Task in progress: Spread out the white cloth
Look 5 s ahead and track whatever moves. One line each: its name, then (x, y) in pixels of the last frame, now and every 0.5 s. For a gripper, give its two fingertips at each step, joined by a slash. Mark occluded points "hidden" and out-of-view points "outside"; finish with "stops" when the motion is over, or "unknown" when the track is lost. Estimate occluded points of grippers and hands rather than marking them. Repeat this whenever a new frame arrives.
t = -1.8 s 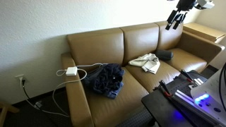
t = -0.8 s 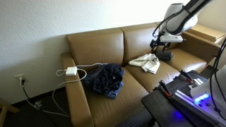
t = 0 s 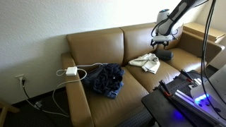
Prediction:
white cloth: (146, 63) (146, 63) (146, 63) (146, 63) (146, 63) (146, 63) (146, 63) (146, 63) (142, 62) (140, 60) (141, 54)
gripper: (163, 48)/(154, 48) (161, 60)/(153, 58) (159, 62)/(152, 61) (155, 66)/(149, 64) (150, 69)/(145, 65) (152, 71)/(147, 66) (151, 70)/(149, 67) (150, 68)/(150, 67) (145, 63)/(144, 63) (144, 51)/(143, 51) (148, 36)/(147, 35)

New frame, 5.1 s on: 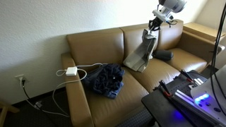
white cloth: (142, 54) (144, 49) (145, 43) (146, 36) (147, 37) (146, 39) (151, 43) (158, 37) (168, 29) (170, 26) (166, 36)
gripper: (149, 34)/(148, 33) (153, 29)/(152, 29) (155, 14)/(155, 13) (161, 3)/(161, 2) (160, 4)/(159, 3) (158, 8)/(158, 7) (163, 16)/(163, 16) (172, 9)/(172, 9) outside outside (172, 16)/(172, 16)

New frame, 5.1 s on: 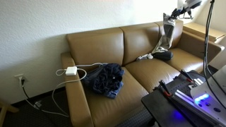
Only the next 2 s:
white cloth: (166, 37) (156, 44) (146, 57) (137, 73) (137, 75)
gripper: (169, 19)/(169, 19) (152, 38)/(151, 37) (138, 56)/(137, 56) (138, 76)/(136, 74) (142, 68)/(136, 65)

